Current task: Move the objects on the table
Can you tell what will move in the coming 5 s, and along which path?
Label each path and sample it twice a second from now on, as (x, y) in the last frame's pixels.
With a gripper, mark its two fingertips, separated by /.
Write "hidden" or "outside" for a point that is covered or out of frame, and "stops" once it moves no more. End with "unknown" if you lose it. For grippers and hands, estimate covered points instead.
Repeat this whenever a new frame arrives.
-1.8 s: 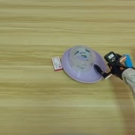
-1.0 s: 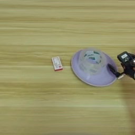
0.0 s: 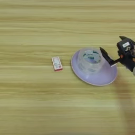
purple plate: (94, 67) (94, 67) (94, 67) (94, 67) (95, 66) (96, 66) (97, 65) (98, 65) (98, 65) stops
clear tape roll: (91, 61) (91, 61) (91, 61) (91, 60) (92, 60) (93, 60) (94, 59) (95, 59) (95, 59) stops
small red and white box: (57, 64) (57, 64) (57, 64) (57, 64) (57, 64) (57, 63) (57, 63) (57, 62) (54, 61) (56, 57) (60, 51)
black robot gripper: (100, 47)/(119, 36) (70, 57)/(86, 42) (53, 65)/(66, 50) (50, 70)/(63, 55) (51, 71)/(63, 58) (51, 71)/(62, 58) (51, 69)/(62, 58) (52, 68)/(61, 59) (53, 67)/(60, 61) (55, 63)/(62, 58) (59, 57)/(67, 51)

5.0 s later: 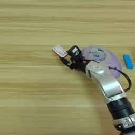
small red and white box: (60, 51) (89, 39) (114, 45) (121, 51) (129, 57) (129, 59) stops
black robot gripper: (59, 57)/(67, 51) (87, 44)/(96, 40) (111, 50)/(121, 47) (118, 55)/(128, 53) (125, 60)/(134, 58) (124, 63)/(134, 59) (120, 60)/(134, 55) (117, 56)/(134, 51) (113, 52)/(133, 47) (105, 48)/(125, 44) (99, 51)/(118, 45)

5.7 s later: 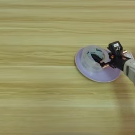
clear tape roll: (95, 59) (97, 61) (97, 62) (95, 62) (91, 58) (84, 53) (70, 52) (60, 56) (58, 59) (56, 62) (54, 63)
black robot gripper: (91, 54)/(107, 48) (90, 57)/(108, 52) (92, 57)/(108, 53) (94, 55)/(105, 52) (92, 50)/(102, 48) (86, 45)/(94, 43) (71, 43)/(79, 40) (61, 47)/(68, 44) (58, 50)/(65, 47) (56, 53)/(63, 49) (54, 54)/(61, 50)

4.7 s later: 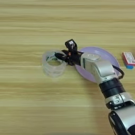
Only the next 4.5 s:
black robot gripper: (55, 54)/(61, 50) (54, 53)/(61, 49) (53, 53)/(61, 47) (52, 51)/(64, 43) (59, 40)/(75, 32) (96, 29)/(114, 26) outside outside outside outside

